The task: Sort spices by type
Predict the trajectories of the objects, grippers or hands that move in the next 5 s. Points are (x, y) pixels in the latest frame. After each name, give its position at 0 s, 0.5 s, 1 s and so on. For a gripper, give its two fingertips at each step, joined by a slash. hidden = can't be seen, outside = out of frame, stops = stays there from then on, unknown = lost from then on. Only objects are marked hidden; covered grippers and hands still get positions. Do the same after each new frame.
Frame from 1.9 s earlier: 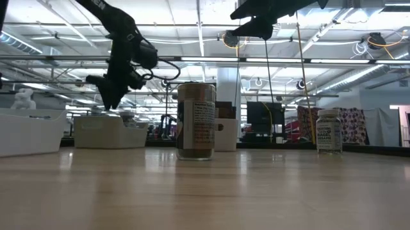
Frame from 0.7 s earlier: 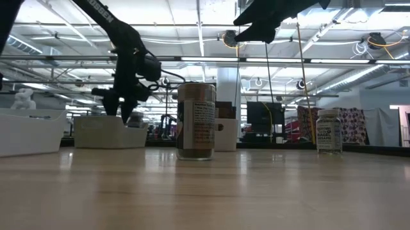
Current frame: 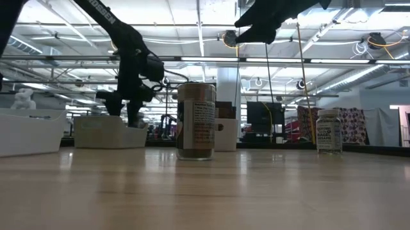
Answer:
square spice jar with white label: (127, 129) (127, 129) (127, 129) (127, 129) (127, 129) (127, 128) hidden hidden (129, 115) (143, 81) hidden
robot's left gripper: (130, 124)/(116, 126) (134, 123)/(117, 124) (132, 128)/(115, 129) (137, 127)/(117, 128) (131, 135)/(110, 134) (131, 140)/(111, 139) (123, 146)/(108, 144) (124, 142)/(111, 141) (128, 122)/(116, 123) (145, 83)/(137, 87) outside
robot's right gripper: (235, 26)/(236, 40) (235, 26)/(236, 40) (235, 26)/(236, 40) (235, 26)/(236, 40) (235, 26)/(236, 40) (236, 27)/(236, 41) (236, 28)/(237, 42) (236, 28)/(237, 42) (236, 28)/(237, 42) (233, 22)/(234, 36) outside/(226, 11)

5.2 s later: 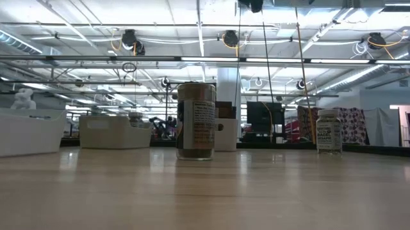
square spice jar with white label: hidden hidden hidden hidden hidden hidden hidden (223, 28) (230, 40) stops
robot's left gripper: outside outside outside outside outside outside outside (205, 20)/outside (226, 32)/(226, 1) (231, 46)/(233, 21) (234, 47)/(237, 28)
robot's right gripper: outside outside outside outside outside outside outside (235, 26)/(233, 36) (242, 35)/(240, 45) stops

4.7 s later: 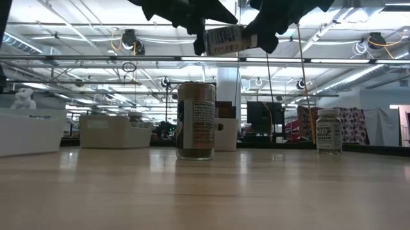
square spice jar with white label: (231, 40) (231, 40) (227, 28) (220, 9) hidden hidden hidden hidden (216, 3) (218, 6) (220, 11)
robot's left gripper: (234, 46)/(236, 22) (234, 45)/(237, 32) (230, 40)/(232, 27) outside outside outside outside outside outside (219, 6)/outside (224, 10)/outside
robot's right gripper: (242, 36)/(240, 46) (243, 35)/(241, 46) (246, 32)/(244, 45) outside/(247, 12) outside outside outside outside outside (221, 1)/(221, 14) (222, 5)/(222, 19)

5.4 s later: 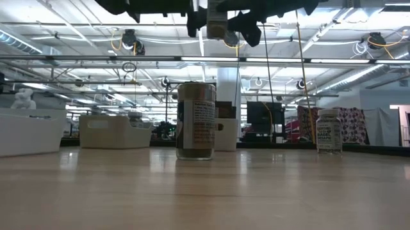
square spice jar with white label: (217, 15) (216, 15) (205, 18) (184, 25) (153, 51) (129, 82) (118, 101) (111, 112) (107, 120) (109, 121) (111, 123)
robot's left gripper: (227, 10)/outside (227, 8)/outside (227, 6)/outside (207, 13)/outside (160, 48)/(164, 38) (136, 79)/(144, 74) (126, 92)/(136, 90) (114, 103)/(125, 102) (112, 115)/(123, 114) (115, 118)/(126, 118) (117, 113)/(130, 111)
robot's right gripper: (218, 11)/(218, 24) (218, 10)/(218, 23) (218, 9)/(218, 24) (233, 9)/(233, 28) (240, 12)/(240, 31) stops

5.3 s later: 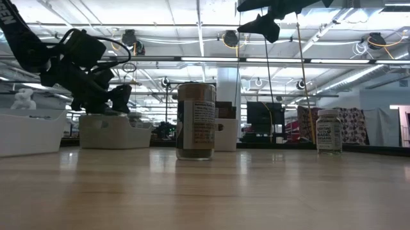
robot's left gripper: (117, 113)/(131, 111) (127, 90)/(140, 87) (122, 86)/(137, 81) (118, 106)/(134, 102) (115, 105)/(131, 104) (111, 106)/(127, 105) (106, 115)/(122, 114) (111, 114)/(124, 113) (116, 110)/(126, 110) (120, 105)/(124, 106) (124, 105)/(119, 107)
robot's right gripper: (238, 10)/(238, 29) (239, 13)/(240, 32) (240, 15)/(240, 33) (241, 16)/(241, 34) stops

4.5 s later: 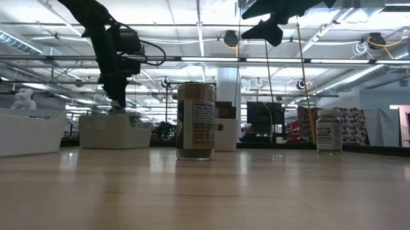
square spice jar with white label: (117, 119) (118, 120) (116, 127) (117, 127) stops
robot's left gripper: (120, 105)/(124, 106) (124, 105)/(119, 107) (121, 112)/(113, 115) (120, 113)/(113, 116) (122, 110)/(112, 116) (124, 106)/(116, 114) (132, 91)/(127, 99) (183, 67)/(182, 67) (253, 49)/(259, 42) (296, 63)/(307, 57) (280, 42)/(288, 34)
robot's right gripper: (242, 18)/(242, 36) (242, 18)/(242, 36) (242, 18)/(242, 36) (242, 19)/(243, 37) (243, 21)/(244, 38) (243, 21)/(244, 38) (244, 22)/(245, 39) (252, 24)/(253, 43) (298, 42)/(301, 55) (324, 38)/(330, 50) (325, 35)/(330, 48)

